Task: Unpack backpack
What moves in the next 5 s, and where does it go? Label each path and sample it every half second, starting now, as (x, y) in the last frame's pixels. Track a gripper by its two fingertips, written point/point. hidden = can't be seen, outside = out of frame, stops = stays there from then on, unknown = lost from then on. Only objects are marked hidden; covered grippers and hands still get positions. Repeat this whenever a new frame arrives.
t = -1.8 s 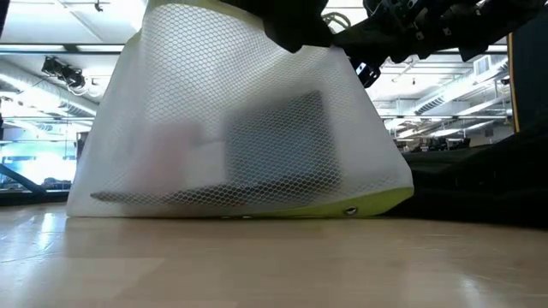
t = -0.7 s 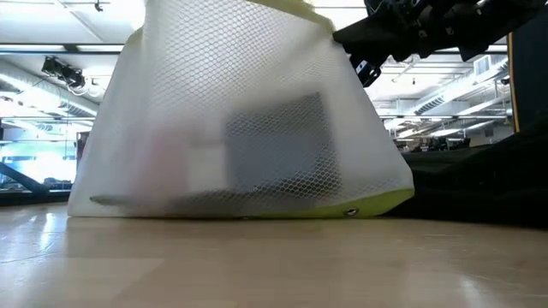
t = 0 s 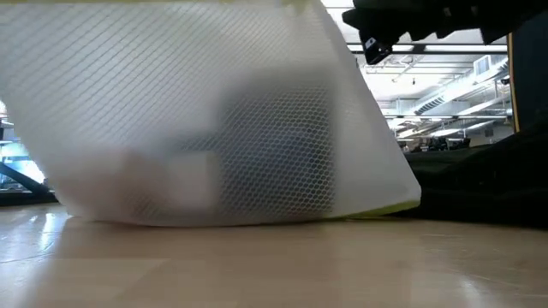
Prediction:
white mesh pouch with yellow trim: (205, 107) (205, 110) (205, 111) (238, 109) (278, 128) (294, 135) (274, 109) (241, 102) (208, 139) (188, 161) (186, 160)
robot's left gripper: (264, 6)/(264, 6) (289, 13)/(289, 13) (291, 13)/(291, 13) outside (164, 22)/(164, 22) (103, 48)/(103, 48) (171, 10)/(171, 10) outside (153, 84)/(153, 84) (123, 99)/(120, 103) (114, 90)/(108, 94)
robot's right gripper: (352, 5)/(344, 14) (311, 8)/(300, 31) (285, 15)/(283, 30) (311, 24)/(311, 24) (365, 49)/(365, 49) (365, 50)/(365, 50) (324, 17)/(324, 17) (300, 34)/(300, 34) (297, 124)/(297, 124) (315, 162)/(314, 162) (320, 41)/(302, 57)

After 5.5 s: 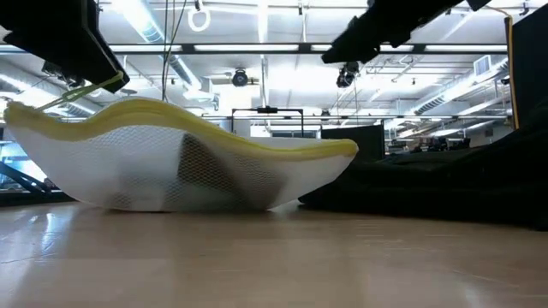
white mesh pouch with yellow trim: (184, 159) (193, 159) (218, 147) (233, 142) (244, 140) (244, 144) (247, 149) (252, 153) (253, 154) (254, 157) (234, 153)
black backpack: (445, 180) (445, 180) (447, 178) (456, 172) (462, 168) stops
robot's left gripper: (128, 83)/(125, 89) (155, 88)/(155, 89) (191, 30)/(191, 30) (243, 0)/(243, 0) (255, 5)/(255, 5) (252, 10)/(252, 10) (252, 11)/(252, 11) (221, 22)/(214, 11) (215, 88)/(213, 78) (251, 143)/(262, 153) (211, 137)/(211, 137)
robot's right gripper: (336, 48)/(327, 59) (296, 41)/(289, 53) (286, 6)/(279, 24) outside/(271, 0) outside/(275, 7) (246, 18)/(246, 36) (217, 6)/(216, 25) (229, 54)/(229, 54) (253, 67)/(253, 67) (255, 69)/(255, 69) (361, 24)/(359, 26)

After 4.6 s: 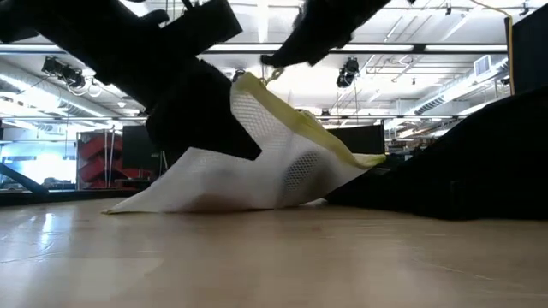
white mesh pouch with yellow trim: (254, 158) (230, 151) (195, 130) (195, 130) (195, 131) (195, 132) (176, 86) (184, 47) (227, 24) (270, 0) (273, 22)
black backpack: (462, 168) (462, 168) (462, 173) (462, 175) (458, 172) (445, 164) (385, 145) (330, 111) (306, 113) (283, 115) (291, 120)
robot's left gripper: (252, 149)/(258, 156) (199, 120)/(199, 120) (175, 55)/(175, 55) (175, 56)/(175, 56) (172, 60)/(172, 60) (175, 55)/(175, 55) outside outside outside outside outside
robot's right gripper: (267, 64)/(267, 65) (387, 32)/(383, 37) (519, 134)/(489, 139) (495, 101)/(469, 112) outside/(533, 120) (471, 157)/(467, 158) (350, 96)/(350, 96) (315, 30)/(315, 30) (289, 62)/(289, 62) (263, 32)/(263, 32) outside

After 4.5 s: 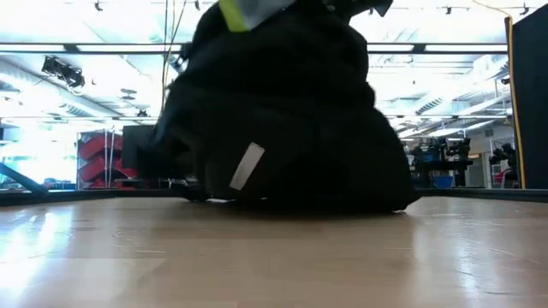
white mesh pouch with yellow trim: (270, 0) (273, 22) (275, 44) (278, 67) (291, 91) (299, 100) (302, 102) (308, 100) (338, 101) (384, 107) (394, 111)
black backpack: (283, 115) (291, 120) (300, 124) (308, 128) (326, 131) (330, 133) (331, 133) (335, 133) (362, 131) (407, 128) (420, 128)
robot's left gripper: outside outside outside outside (292, 42)/(291, 44) (288, 22)/(288, 30) outside (207, 26)/(213, 29) (291, 103)/(299, 103) (354, 124)/(362, 125) (351, 96)/(357, 95)
robot's right gripper: (263, 32)/(263, 32) outside outside outside (302, 16)/(302, 16) (306, 31)/(306, 31) (310, 37)/(310, 37) (309, 36)/(309, 36) (301, 21)/(301, 21) outside (341, 51)/(341, 51)

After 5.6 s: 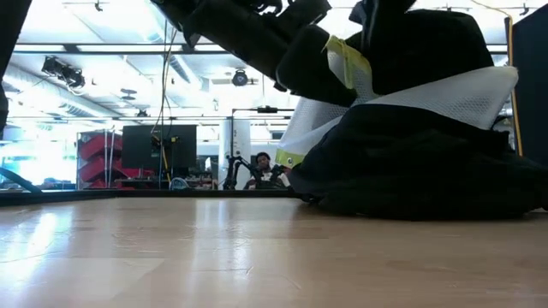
white mesh pouch with yellow trim: (394, 111) (384, 118) (381, 120) (378, 121) (372, 125) (377, 120) (390, 111) (420, 133) (418, 128) stops
black backpack: (420, 128) (407, 132) (404, 133) (403, 135) (401, 138) (398, 134) (394, 127) (411, 139) stops
robot's left gripper: (346, 102)/(352, 103) (333, 115)/(336, 117) (327, 91)/(323, 91) (334, 116)/(331, 123) (334, 158)/(330, 168) (320, 152)/(320, 152) (307, 67)/(307, 67) (288, 34)/(288, 34) (330, 38)/(327, 37) (336, 168)/(329, 182) (331, 188)/(331, 189)
robot's right gripper: (368, 47)/(364, 51) (359, 67)/(350, 71) (351, 60)/(344, 62) (336, 81)/(331, 86) (322, 88)/(317, 96) (350, 111)/(349, 111) (370, 116)/(370, 116) (410, 148)/(410, 148) (388, 119)/(386, 120) (384, 120)/(382, 121) (398, 118)/(394, 119)

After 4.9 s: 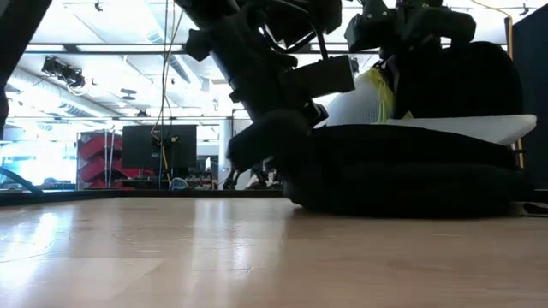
white mesh pouch with yellow trim: (415, 130) (417, 122) (422, 121) (416, 122) (401, 125) (384, 125) (375, 124) (374, 125) (367, 128) (356, 117) (362, 67)
black backpack: (411, 144) (407, 128) (409, 127) (405, 129) (390, 134) (374, 134) (366, 133) (366, 133) (360, 134) (348, 128) (355, 98)
robot's left gripper: (330, 197)/(330, 198) (335, 101)/(335, 101) (334, 112)/(334, 112) (331, 114)/(331, 114) (325, 118)/(325, 118) (303, 129)/(303, 129) (308, 114)/(308, 114) (308, 115)/(308, 115) (308, 114)/(308, 114) (283, 126)/(283, 126) (288, 73)/(288, 73)
robot's right gripper: (398, 118)/(395, 119) (414, 120)/(414, 120) (401, 42)/(391, 48) (387, 102)/(371, 95) (379, 128)/(378, 127) (370, 45)/(370, 45) (364, 36)/(362, 37) (374, 88)/(359, 93) (369, 145)/(360, 143) (357, 114)/(357, 114) (373, 44)/(373, 44)

